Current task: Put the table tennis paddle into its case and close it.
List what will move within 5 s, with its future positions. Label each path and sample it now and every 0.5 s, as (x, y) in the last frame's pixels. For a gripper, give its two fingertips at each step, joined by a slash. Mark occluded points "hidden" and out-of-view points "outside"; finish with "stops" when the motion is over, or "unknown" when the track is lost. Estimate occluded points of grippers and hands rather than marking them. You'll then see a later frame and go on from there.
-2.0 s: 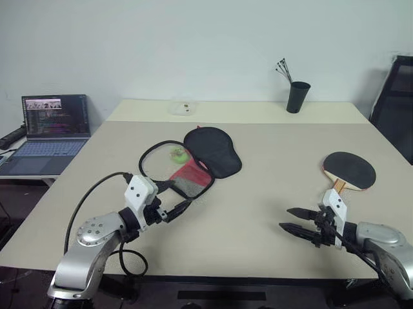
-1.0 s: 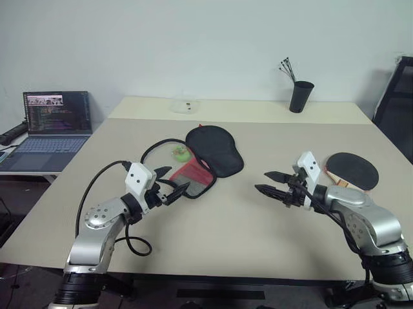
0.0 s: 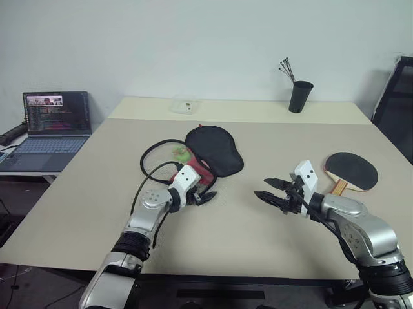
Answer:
red and black paddle case: (194, 160) (195, 160) (196, 160) (203, 163) (213, 166) (226, 171) (231, 174) stops
table tennis paddle: (349, 175) (349, 175) (349, 175) (350, 175) (350, 175) (349, 175) (343, 172) (342, 171) (341, 171) (339, 169) (339, 168)
green zipper charm: (181, 154) (182, 154) (182, 154) (188, 153) (194, 152) (203, 152) stops
left gripper: (201, 176)/(217, 192) (207, 178)/(223, 193) (213, 180)/(228, 194) (216, 186)/(227, 197) (218, 192)/(224, 199) (221, 200)/(224, 206) (220, 195)/(222, 206) (208, 186)/(214, 208) (196, 178)/(206, 204) (204, 174)/(212, 202) (208, 174)/(215, 202)
right gripper: (263, 180)/(253, 191) (262, 181)/(253, 193) (261, 182)/(252, 195) (269, 180)/(259, 193) (279, 177)/(268, 189) (286, 177)/(275, 189) (284, 178)/(273, 190) (281, 176)/(269, 186) (310, 162)/(294, 165) (339, 169)/(325, 176) (336, 179)/(319, 183)

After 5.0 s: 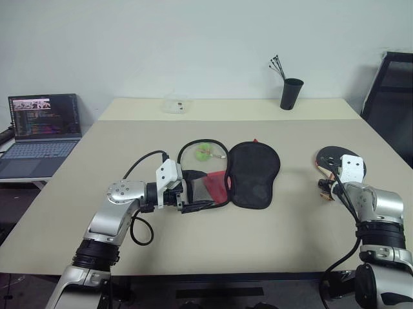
red and black paddle case: (229, 173) (227, 173) (227, 173) (227, 173) (223, 173) stops
table tennis paddle: (339, 168) (336, 167) (318, 164) (314, 180) (308, 180) (303, 178) (296, 172) (268, 156) (247, 163) (246, 165) (245, 166)
green zipper charm: (203, 152) (201, 152) (201, 152) (201, 152) (197, 153) (193, 153) stops
left gripper: (208, 174)/(215, 202) (210, 171)/(217, 200) (212, 171)/(219, 200) (214, 174)/(221, 203) (215, 175)/(222, 204) (214, 176)/(222, 204) (212, 177)/(219, 206) (205, 181)/(213, 208) (198, 180)/(208, 206) stops
right gripper: (336, 179)/(319, 183) (329, 178)/(318, 181) (328, 178)/(319, 182) (331, 198)/(320, 202) (324, 196)/(312, 200) (318, 192)/(307, 196) (311, 186)/(300, 190) (283, 171)/(271, 175) (258, 178)/(248, 181) (256, 177)/(243, 181) (261, 177)/(239, 185)

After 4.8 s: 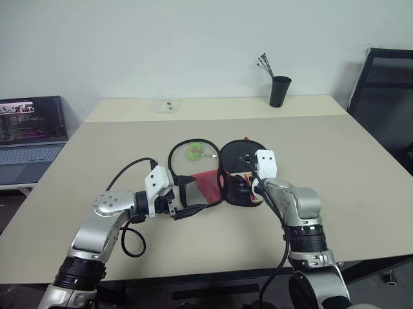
red and black paddle case: (220, 173) (219, 173) (219, 173) (219, 173) (219, 173) (221, 173) (231, 168) (239, 166) (245, 168) (250, 171) (244, 171)
green zipper charm: (194, 151) (193, 152) (193, 152) (193, 152) (194, 152) (197, 152) (202, 148) (203, 146) (202, 147) (201, 149) (195, 149)
left gripper: (197, 179)/(207, 206) (197, 180)/(207, 206) (196, 180)/(206, 207) (194, 180)/(204, 206) (176, 178)/(186, 196) (170, 178)/(176, 183) (198, 160)/(200, 163) (211, 148)/(212, 152) (210, 150)/(212, 153) stops
right gripper: (257, 174)/(233, 180) (266, 182)/(247, 192) (268, 190)/(252, 204) (259, 194)/(243, 209) (261, 179)/(246, 196) (265, 164)/(251, 184) (271, 166)/(257, 185) (275, 169)/(260, 185) (276, 171)/(259, 182) (277, 174)/(258, 179) (264, 176)/(251, 180)

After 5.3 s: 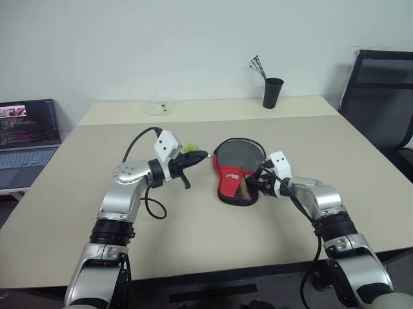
red and black paddle case: (239, 171) (224, 175) (207, 186) (214, 206) (214, 212) stops
table tennis paddle: (241, 166) (225, 170) (209, 180) (214, 198) (214, 202) stops
green zipper charm: (190, 150) (183, 152) (177, 157) (178, 170) (178, 171) (178, 171) (178, 171) (180, 171) (178, 171) (176, 171) hidden
left gripper: (207, 152)/(208, 154) (190, 172)/(191, 175) (178, 192)/(179, 195) (180, 196)/(181, 199) (180, 194)/(181, 197) (177, 193)/(180, 198) (165, 182)/(176, 193) (157, 162)/(176, 173) (174, 166)/(188, 173) (180, 170)/(182, 173) (191, 167)/(193, 170)
right gripper: (254, 176)/(246, 180) (238, 181)/(233, 184) (224, 190)/(220, 194) (232, 212)/(228, 216) (233, 216)/(226, 221) (241, 203)/(223, 216) (217, 186)/(203, 205) (212, 188)/(196, 206) (211, 188)/(195, 205) (210, 187)/(194, 203) (210, 191)/(195, 207)

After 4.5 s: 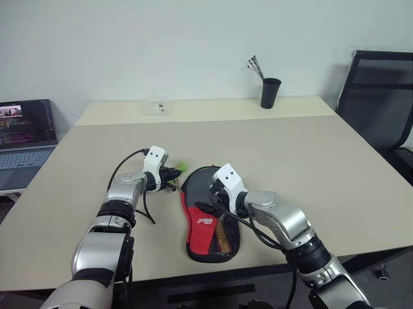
green zipper charm: (176, 171) hidden hidden hidden hidden hidden (248, 171) stops
left gripper: (180, 170)/(182, 173) (191, 167)/(193, 170) (202, 165)/(204, 167) (221, 163)/(223, 165) (243, 167)/(245, 169) (235, 158)/(246, 165) (218, 158)/(236, 167) (213, 169)/(227, 183) (207, 179)/(219, 198) (207, 182)/(217, 204) (209, 182)/(219, 205)
right gripper: (210, 187)/(194, 203) (210, 191)/(195, 207) (210, 196)/(196, 211) (210, 199)/(197, 214) (209, 202)/(197, 217) (211, 204)/(196, 221) (221, 205)/(204, 225) (237, 184)/(220, 200) (252, 164)/(236, 175) (255, 159)/(242, 168) (252, 165)/(245, 171)

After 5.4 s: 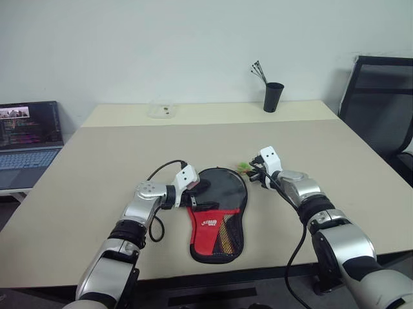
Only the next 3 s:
red and black paddle case: (217, 214) (223, 215) (228, 216) (231, 217) (233, 217) (232, 219) (228, 221)
table tennis paddle: (218, 203) (225, 205) (230, 206) (232, 206) (235, 207) (234, 208) (230, 210)
green zipper charm: (247, 169) (264, 191) (271, 216) (269, 242) (266, 268) (269, 280) (268, 294)
left gripper: (210, 182)/(219, 205) (217, 184)/(225, 207) (223, 185)/(231, 207) (226, 186)/(234, 208) (229, 186)/(236, 209) (227, 188)/(235, 211) (220, 192)/(229, 214)
right gripper: (250, 169)/(247, 173) (267, 191)/(263, 194) (275, 216)/(271, 220) (272, 238)/(268, 247) (268, 260)/(265, 273) (266, 236)/(262, 254) (268, 183)/(259, 194)

